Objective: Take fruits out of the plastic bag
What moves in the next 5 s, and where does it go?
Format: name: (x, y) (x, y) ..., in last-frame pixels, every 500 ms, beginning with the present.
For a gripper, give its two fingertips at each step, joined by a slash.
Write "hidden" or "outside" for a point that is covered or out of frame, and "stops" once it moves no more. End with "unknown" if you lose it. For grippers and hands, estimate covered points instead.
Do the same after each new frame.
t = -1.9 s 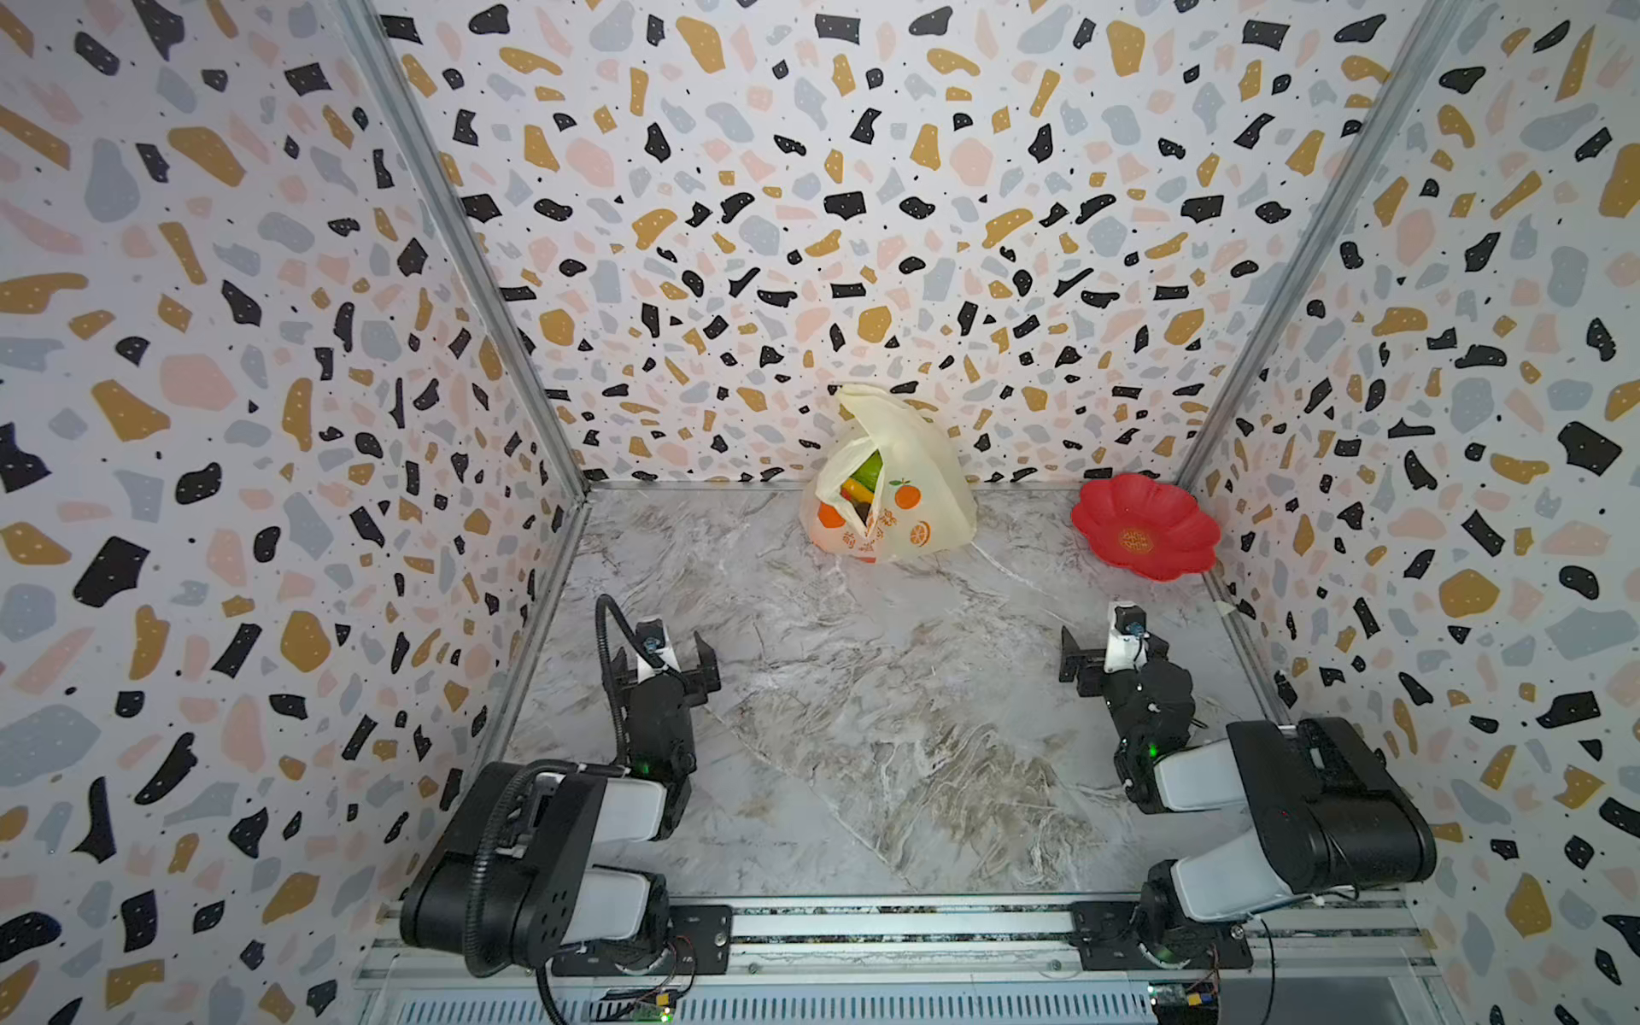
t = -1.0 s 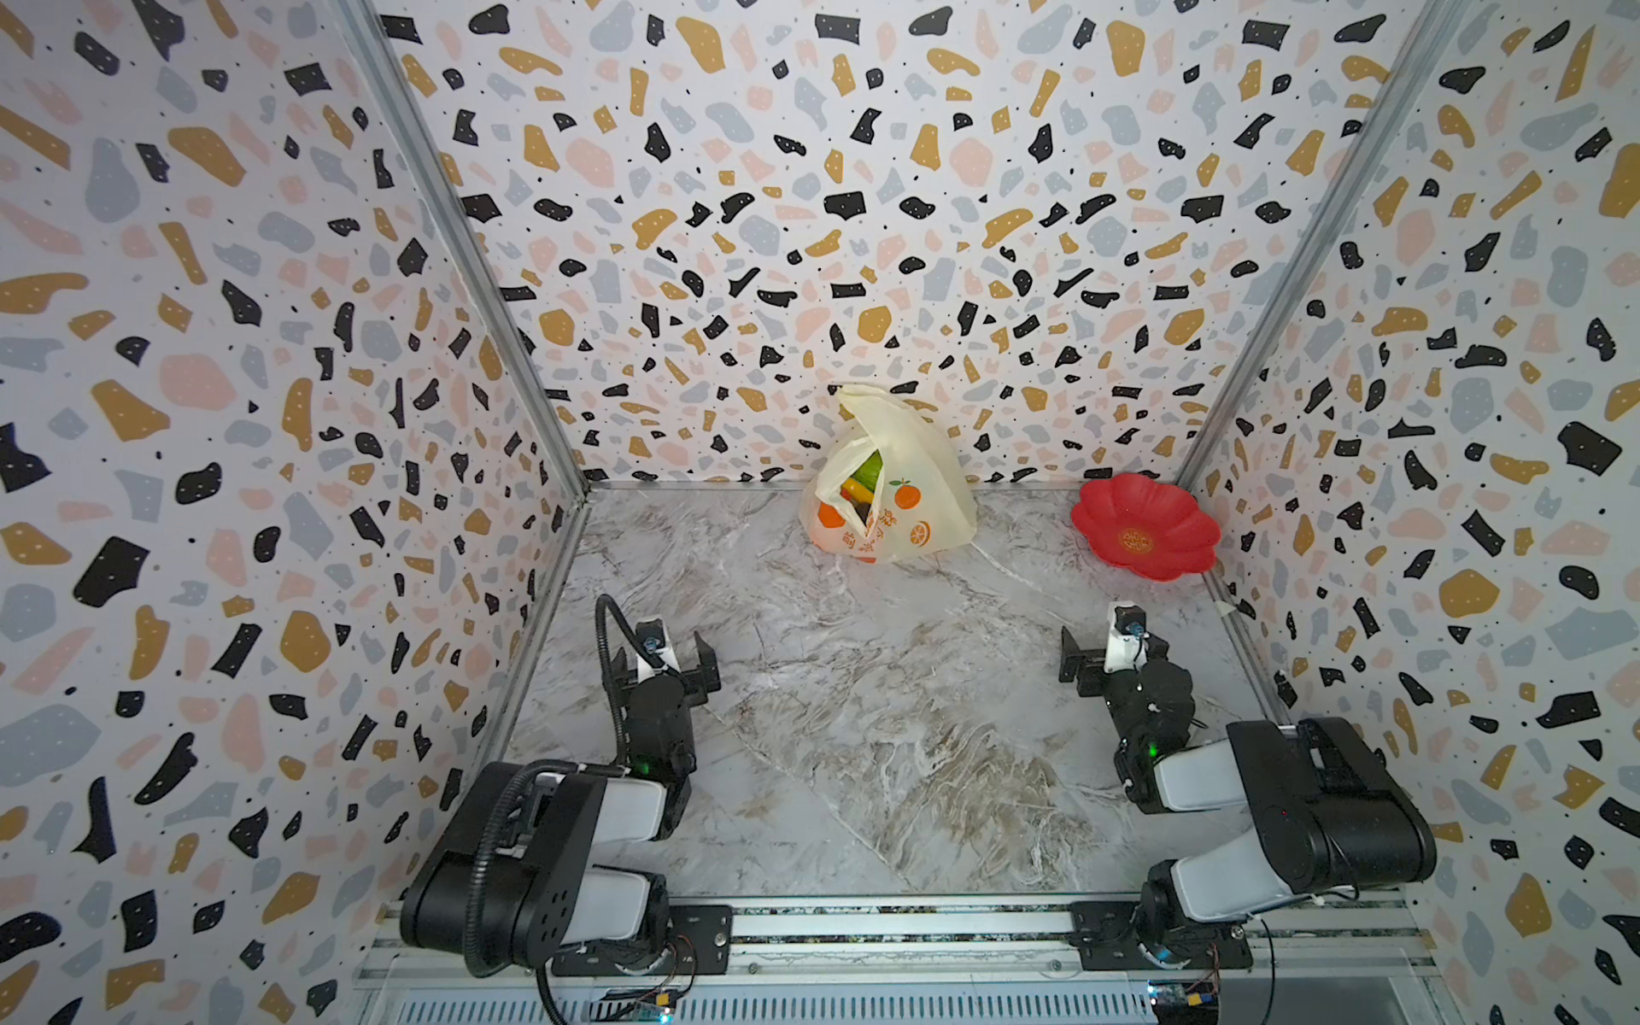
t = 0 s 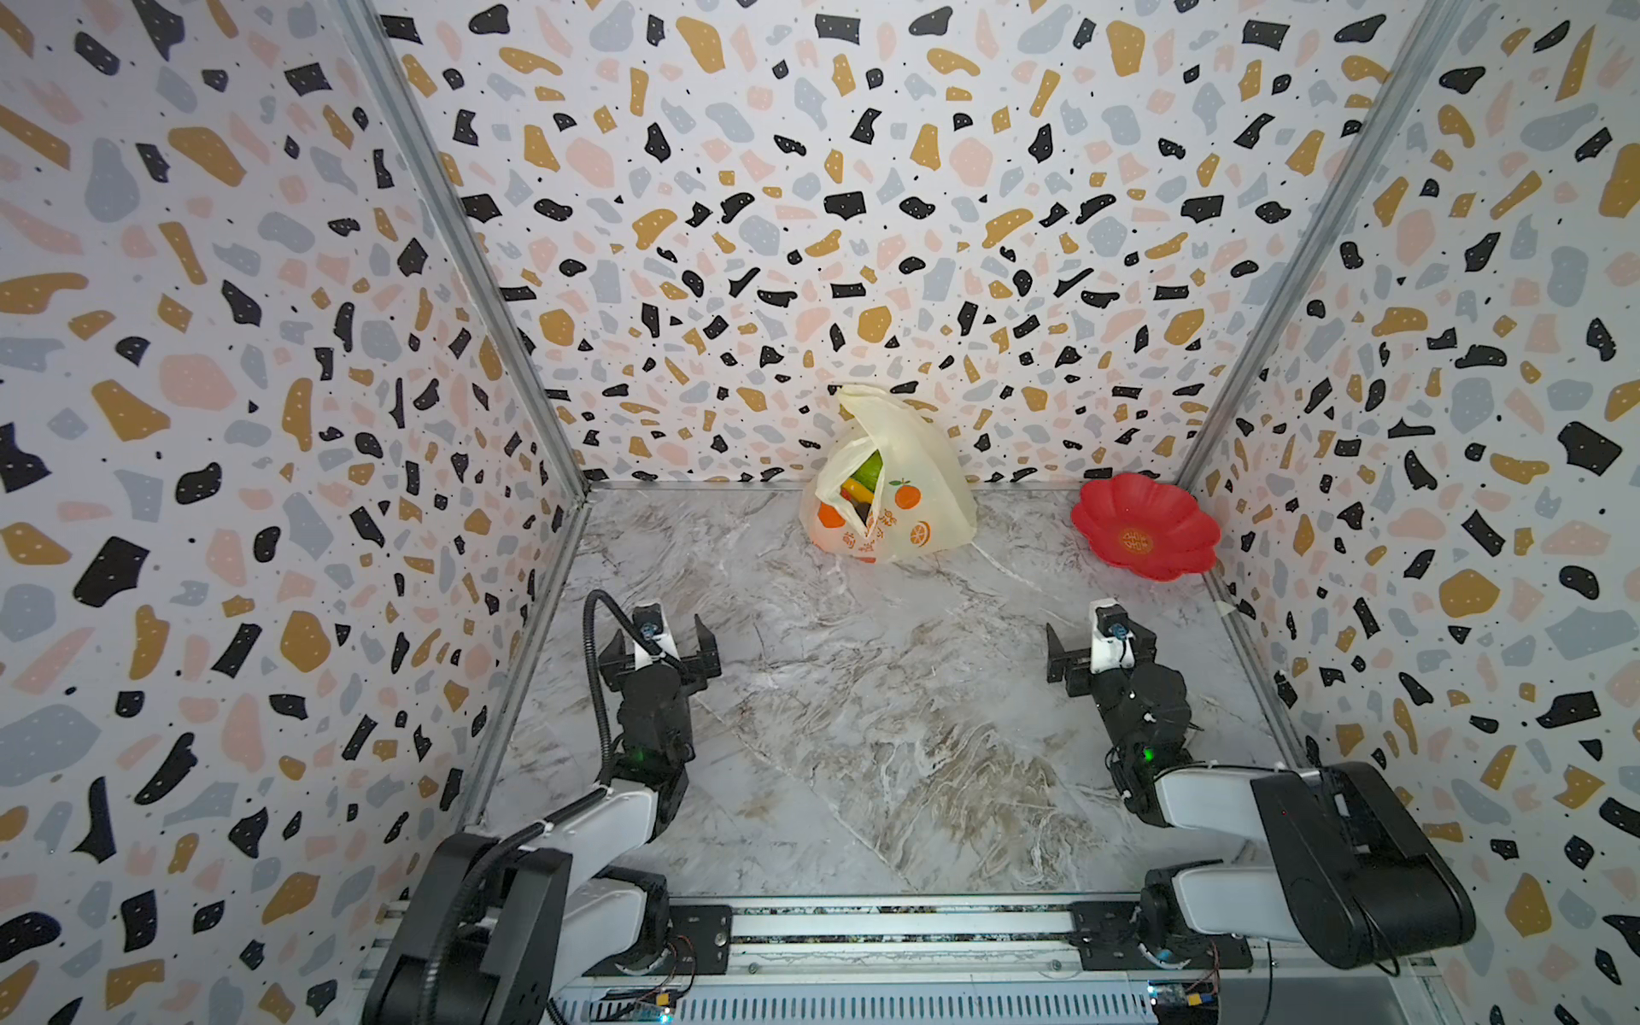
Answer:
pale yellow plastic bag of fruit: (889, 487) (889, 487) (889, 487) (889, 487) (885, 494) (862, 531) (837, 572) (814, 616) (813, 621) (829, 625) (842, 632)
robot's left gripper: (627, 628)/(696, 617) (590, 609)/(653, 570) (705, 538)/(767, 521) (799, 478)/(860, 481) (841, 462)/(853, 462) (812, 496)/(812, 496) (758, 611)/(758, 611) (750, 660)/(750, 660) (759, 672)/(760, 672) (767, 682)/(770, 681) (727, 681)/(767, 671)
robot's right gripper: (1050, 627)/(1115, 615) (1062, 572)/(1130, 561) (1068, 610)/(1121, 615) (1057, 618)/(1108, 621) (1057, 618)/(1109, 622) (1034, 630)/(1088, 631) (937, 647)/(994, 621) (819, 621)/(879, 582) (813, 577)/(854, 553) (934, 580)/(938, 579) (942, 646)/(942, 646)

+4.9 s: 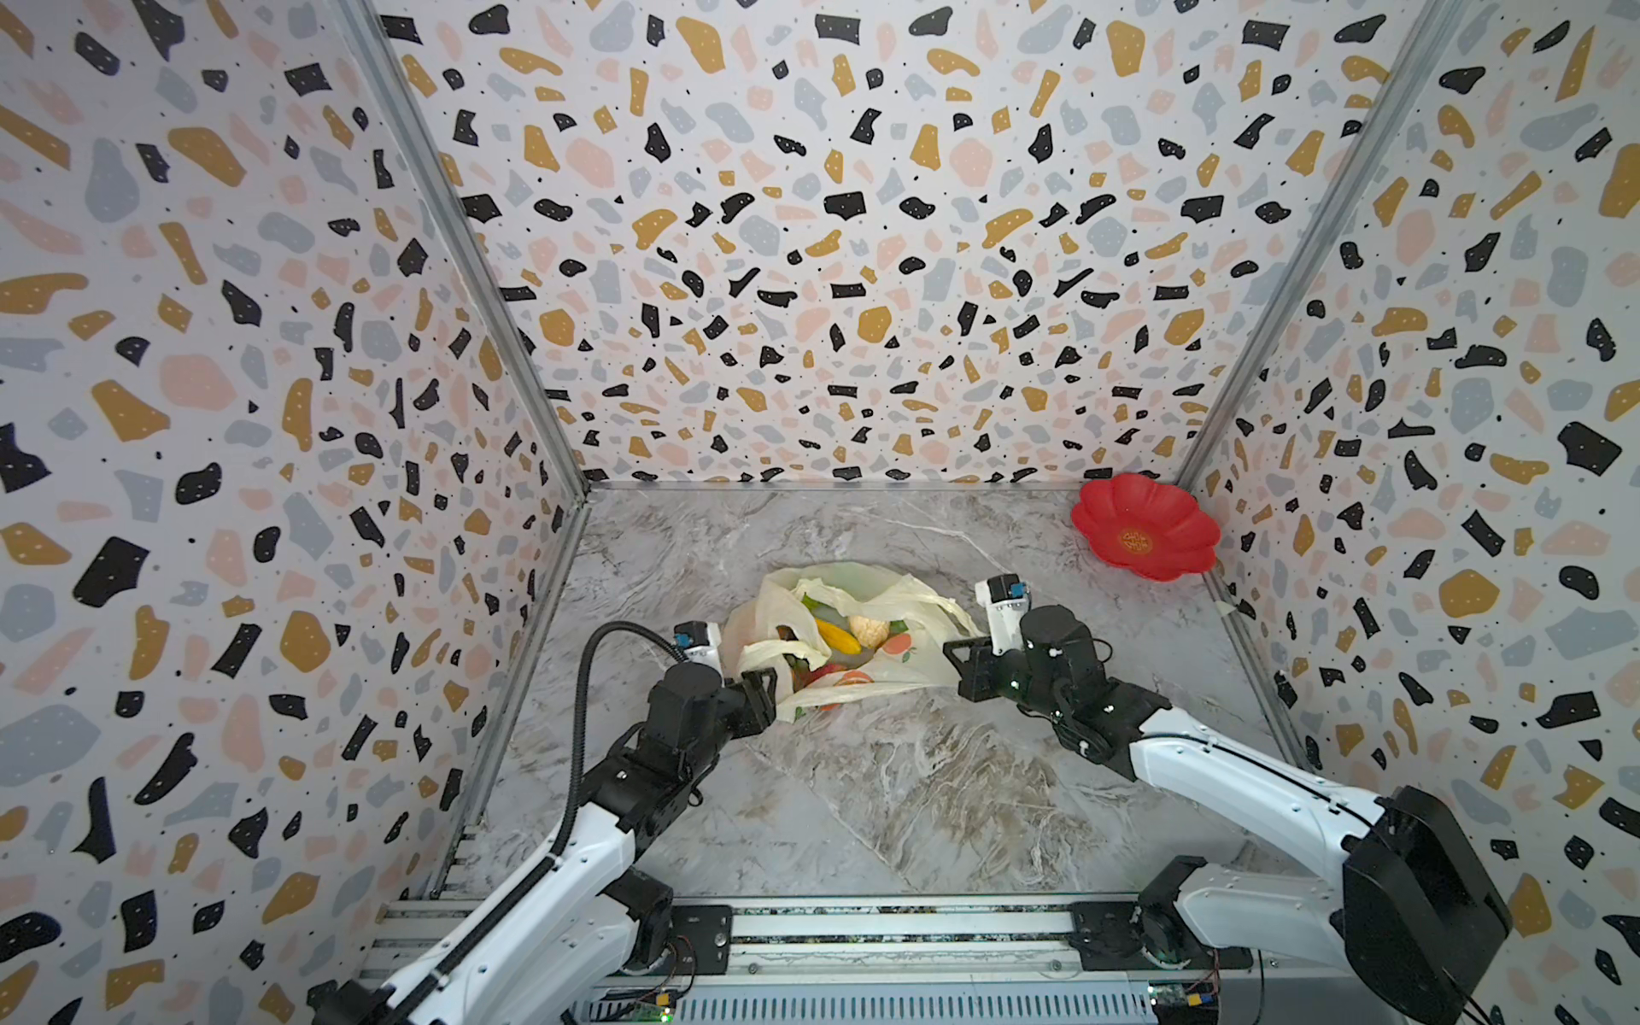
robot's left gripper: (739, 680)/(775, 672) (712, 662)/(758, 649) (781, 593)/(840, 594) (854, 669)/(895, 678) (781, 669)/(817, 668) (729, 670)/(782, 655) (723, 679)/(772, 658) (716, 666)/(762, 639) (732, 682)/(760, 666) (771, 643)/(771, 643) (775, 669)/(775, 669)
robot's right gripper: (945, 648)/(945, 648) (934, 638)/(935, 638) (926, 632)/(927, 632) (929, 631)/(929, 631) (937, 635)/(938, 634) (928, 681)/(929, 681) (929, 705)/(930, 705) (930, 708)/(930, 708) (930, 707)/(930, 707) (962, 678)/(963, 678) (962, 669)/(984, 672)

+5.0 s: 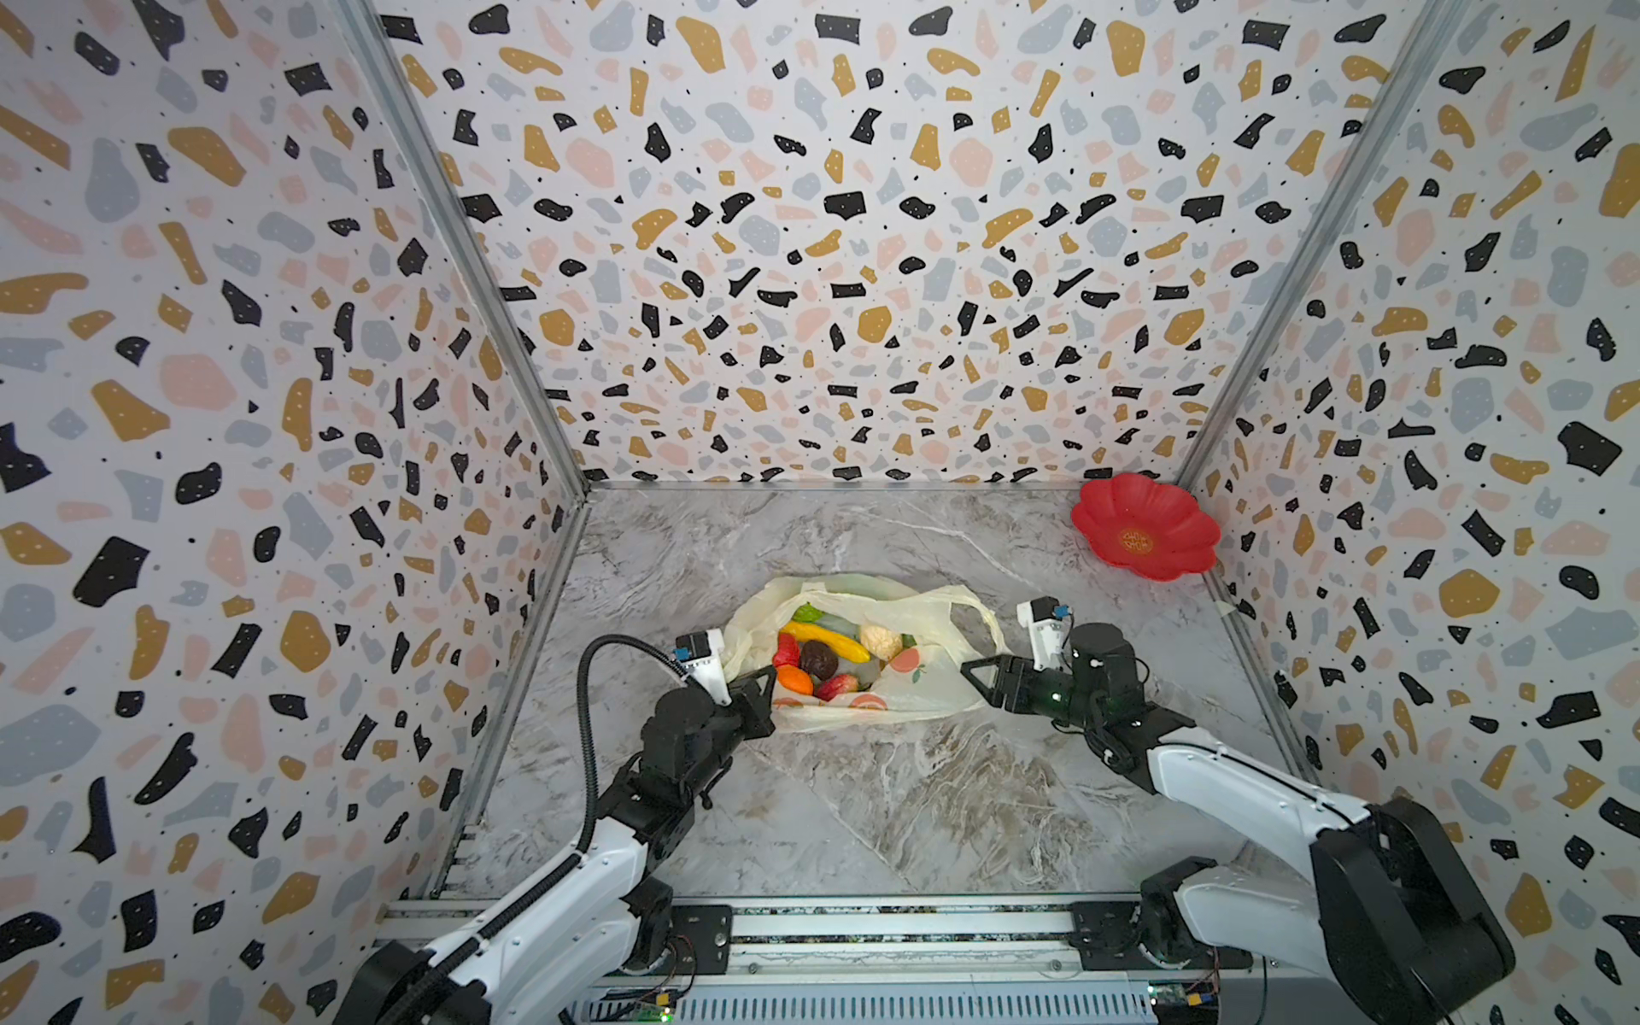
pale yellow plastic bag of fruit: (856, 653) (853, 659) (850, 657) (849, 654) (864, 660) (886, 676) (885, 675) (883, 674) (899, 671) (879, 674) (886, 674)
robot's left gripper: (775, 669)/(775, 669) (783, 679)/(783, 679) (781, 678)/(781, 678) (778, 684)/(778, 684) (769, 678)/(769, 678) (773, 693)/(791, 693) (771, 666)/(820, 671) (770, 652)/(826, 664) (774, 663)/(774, 663) (780, 655)/(780, 655) (787, 658)/(787, 658)
robot's right gripper: (962, 669)/(984, 672) (948, 657)/(1003, 637) (881, 682)/(929, 654) (902, 644)/(944, 627) (968, 599)/(969, 599) (967, 639)/(968, 639) (963, 642)/(964, 642) (967, 641)/(968, 641) (985, 634)/(985, 634) (954, 628)/(969, 632) (969, 633)/(1011, 632)

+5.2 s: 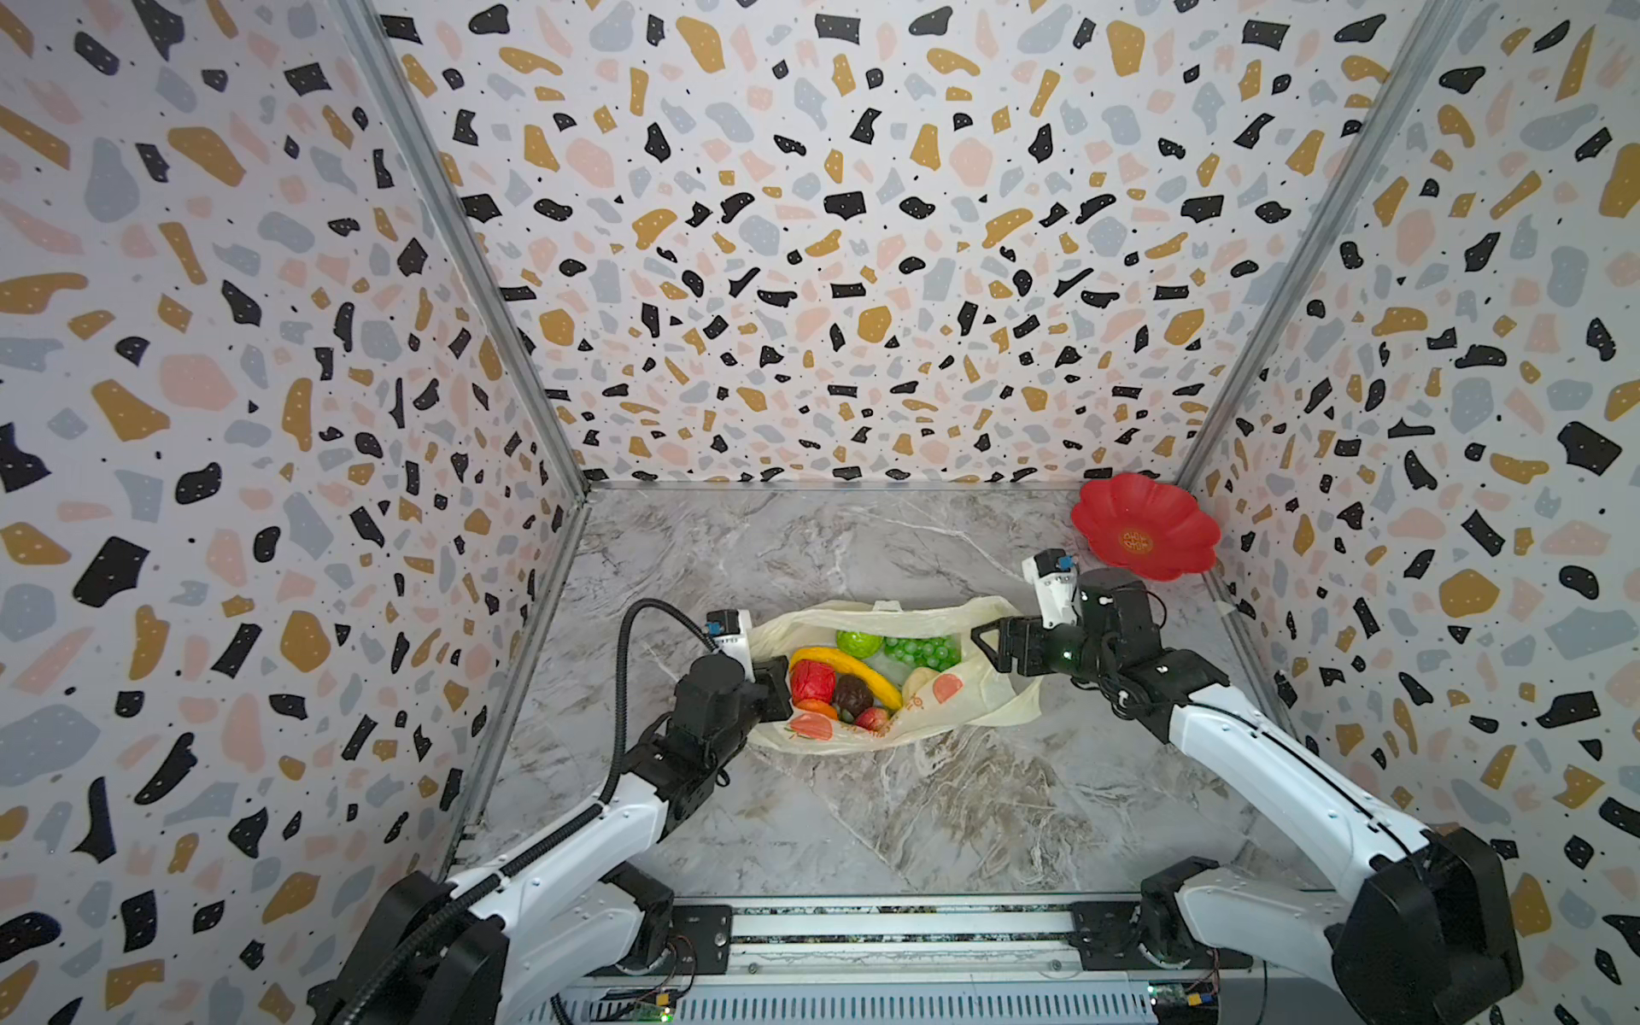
robot's left gripper: (788, 659)/(788, 659) (801, 666)/(801, 666) (808, 674)/(808, 674) (771, 667)/(771, 667) (776, 677)/(800, 673) (759, 710)/(799, 700) (779, 736)/(789, 733) (806, 730)/(808, 730) (814, 733)/(815, 733) (812, 742)/(812, 742) (831, 728)/(831, 728)
robot's right gripper: (971, 635)/(1013, 631) (947, 662)/(992, 655) (965, 661)/(966, 661) (993, 696)/(993, 696) (981, 680)/(981, 680) (978, 676)/(978, 676) (978, 704)/(996, 705) (955, 700)/(1004, 687) (904, 675)/(940, 660) (880, 586)/(909, 578) (880, 621)/(922, 598)

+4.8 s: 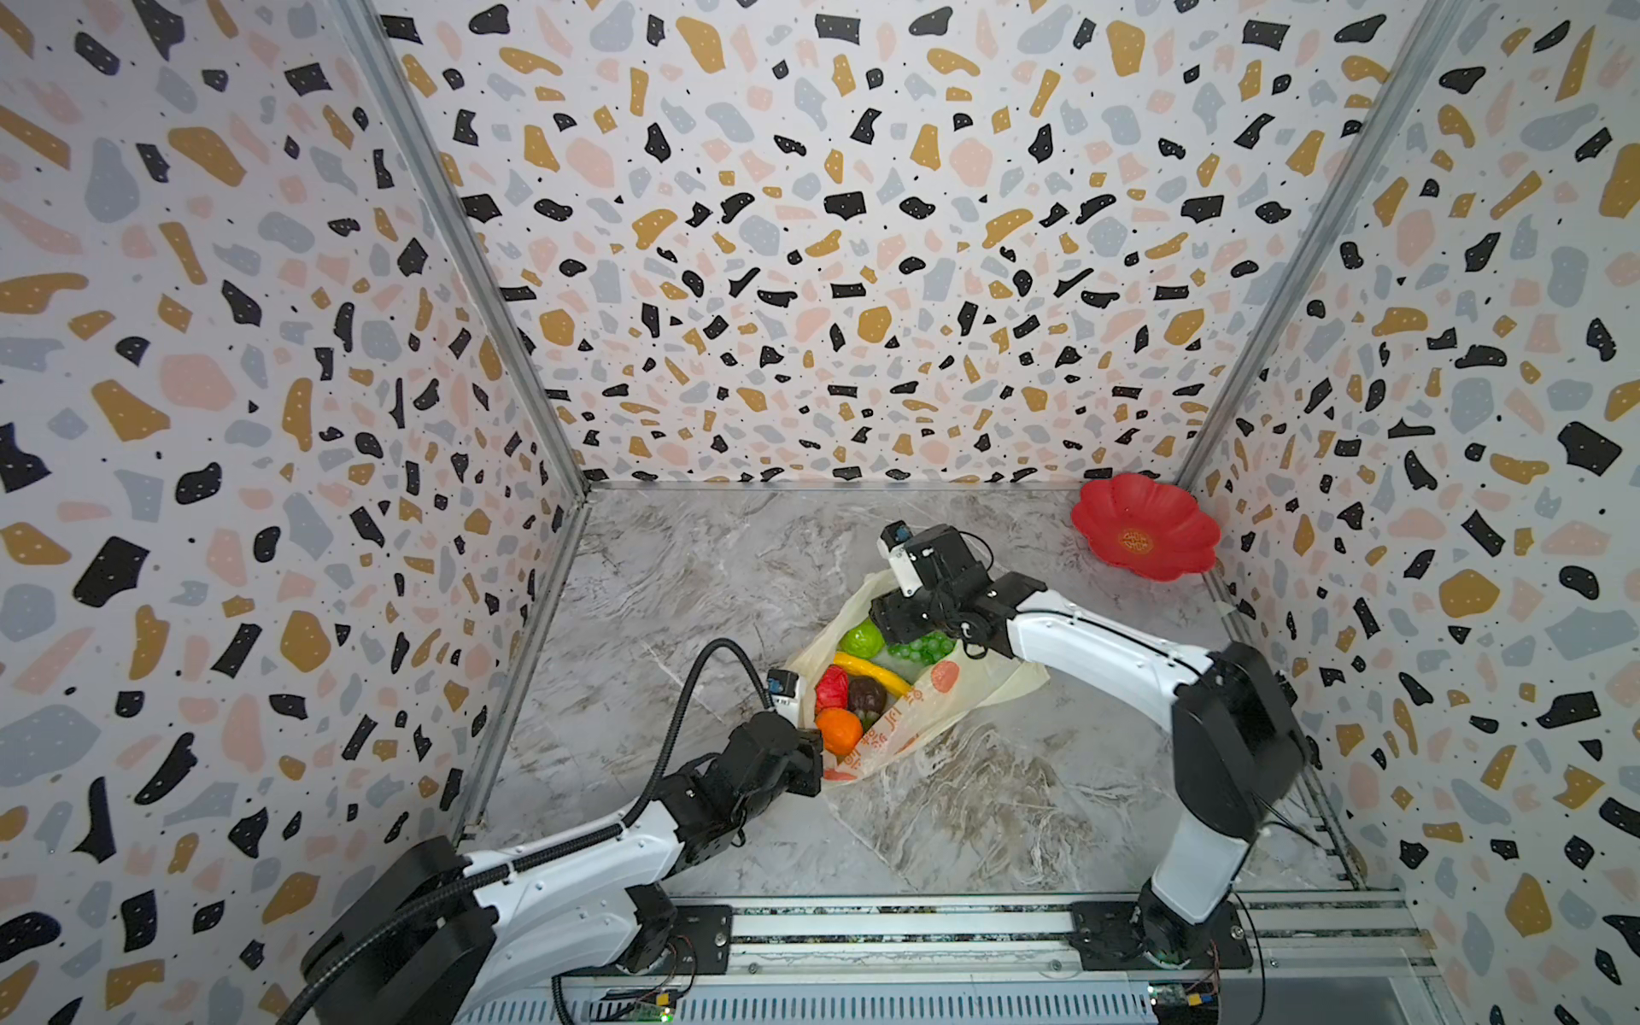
pale yellow plastic bag of fruit: (902, 671) (906, 667) (905, 673) (902, 683) (896, 684) (867, 657) (852, 643) (857, 635) (872, 626) stops
robot's left gripper: (822, 734)/(823, 734) (842, 724)/(842, 724) (839, 724)/(839, 724) (823, 728)/(824, 728) (812, 736)/(812, 736) (780, 710)/(781, 710) (764, 709)/(764, 709) (785, 698)/(785, 698) (805, 689)/(806, 689) stops
robot's right gripper: (872, 614)/(911, 595) (949, 659)/(994, 649) (987, 662)/(988, 662) (996, 693)/(996, 693) (1003, 704)/(1003, 704) (955, 656)/(956, 656) (922, 639)/(923, 639) (921, 627)/(947, 631) (997, 585)/(1033, 593) (1136, 578)/(1160, 610) (1149, 564)/(1162, 594)

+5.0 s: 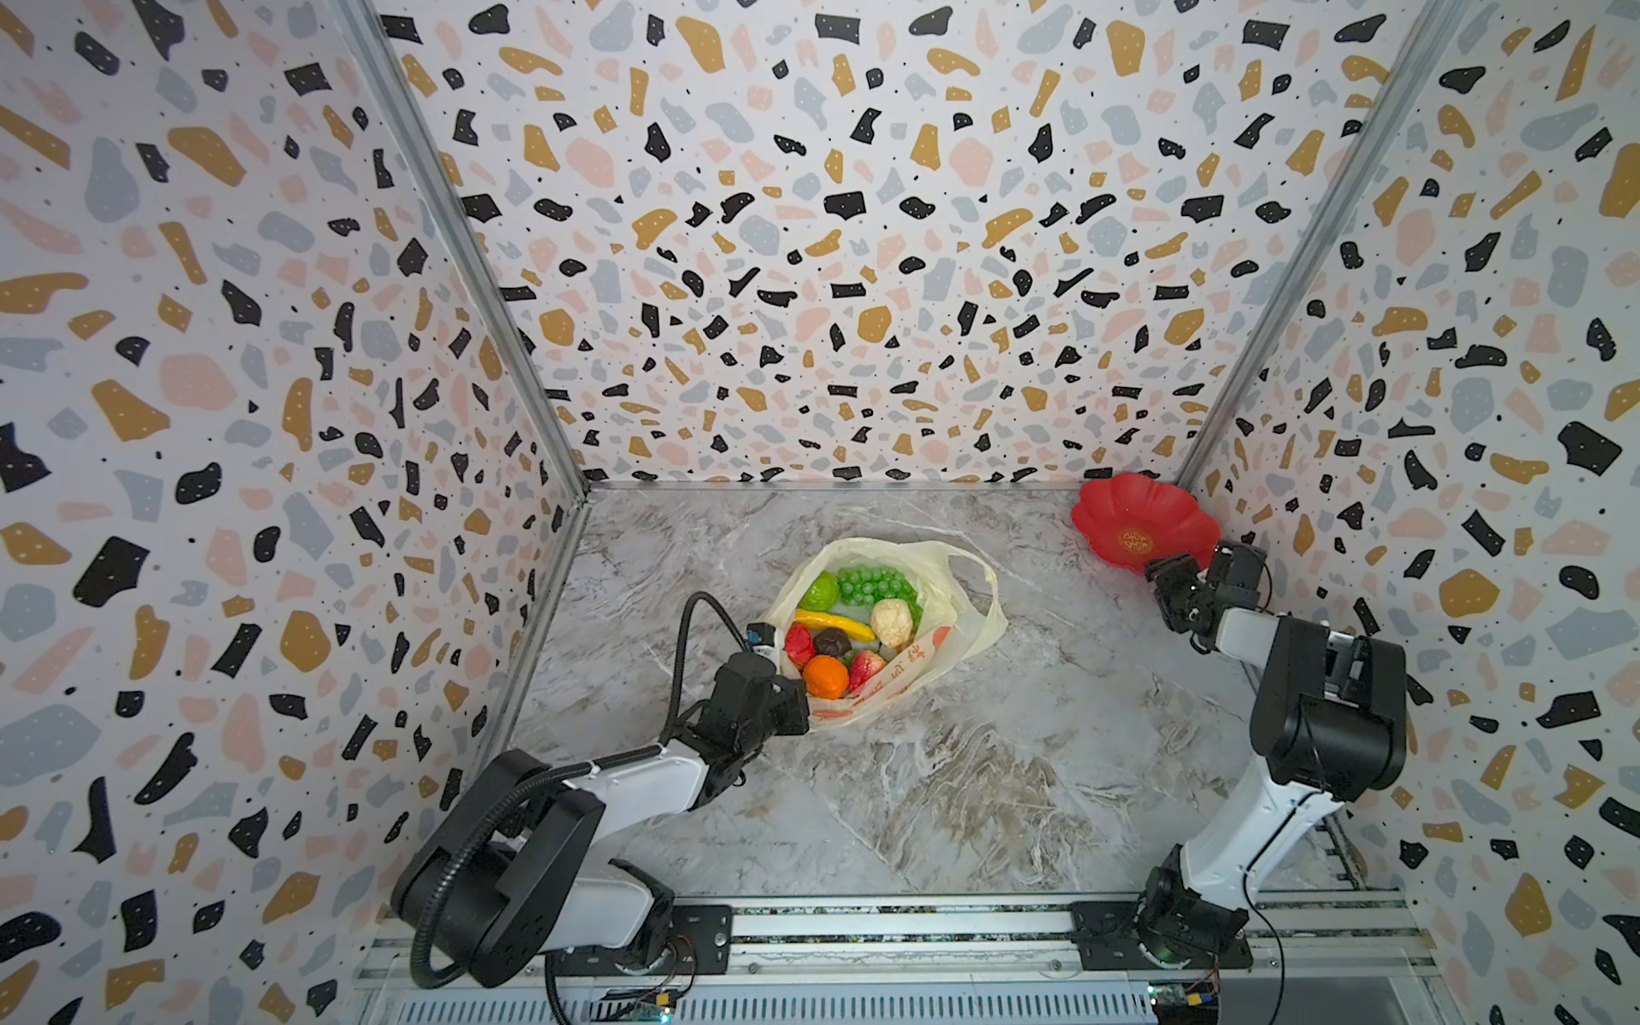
red flower-shaped bowl: (1143, 525) (1143, 524) (1131, 529) (1114, 543) (1050, 577) (989, 648) (964, 721) (957, 762) stops
robot's right gripper: (1149, 564)/(1162, 594) (1149, 571)/(1154, 589) (1147, 584)/(1147, 585) (1141, 606)/(1142, 608) (1099, 628)/(1100, 629) (1037, 697)/(1038, 698) (1032, 764)/(1034, 765) (1036, 801)/(1037, 802) (1024, 799)/(1041, 807) (1025, 738)/(1055, 747) (936, 648)/(973, 647)

